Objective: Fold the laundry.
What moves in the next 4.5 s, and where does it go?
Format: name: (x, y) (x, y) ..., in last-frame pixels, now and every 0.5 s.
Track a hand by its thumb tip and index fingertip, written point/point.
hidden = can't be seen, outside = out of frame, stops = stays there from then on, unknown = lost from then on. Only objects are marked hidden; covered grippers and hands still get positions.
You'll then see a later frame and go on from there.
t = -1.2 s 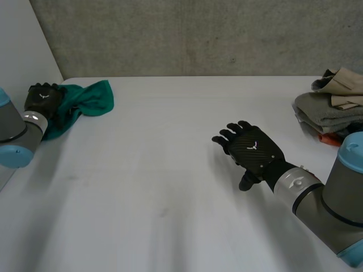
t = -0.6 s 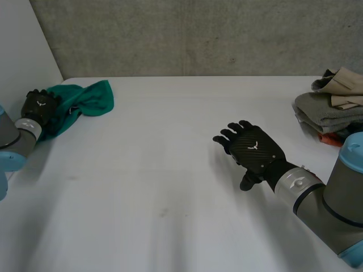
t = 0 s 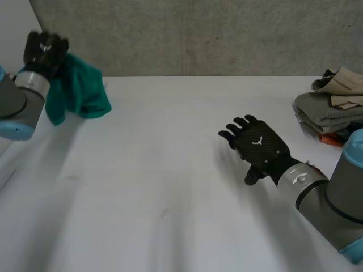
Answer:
green towel: (77, 88) (146, 138) (201, 178) (201, 161) (219, 131) (222, 136) (221, 145) (221, 152) (220, 134) (210, 70)
left robot hand: (63, 63)/(66, 50) (121, 120)/(129, 86) (167, 171)/(178, 126) (168, 153)/(173, 135) (180, 142)/(188, 124) (173, 159)/(182, 141) (160, 172)/(168, 156) (135, 176)/(143, 160) (73, 122)/(79, 106) (64, 16)/(67, 5)
right robot hand: (248, 182)/(219, 133) (262, 177)/(236, 128) (268, 169)/(247, 128) (260, 119)/(250, 104) (291, 112)/(283, 96) (298, 131)/(290, 116) (302, 147)/(293, 133) (315, 161)/(306, 147) (357, 137)/(348, 123) (360, 31)/(353, 14)

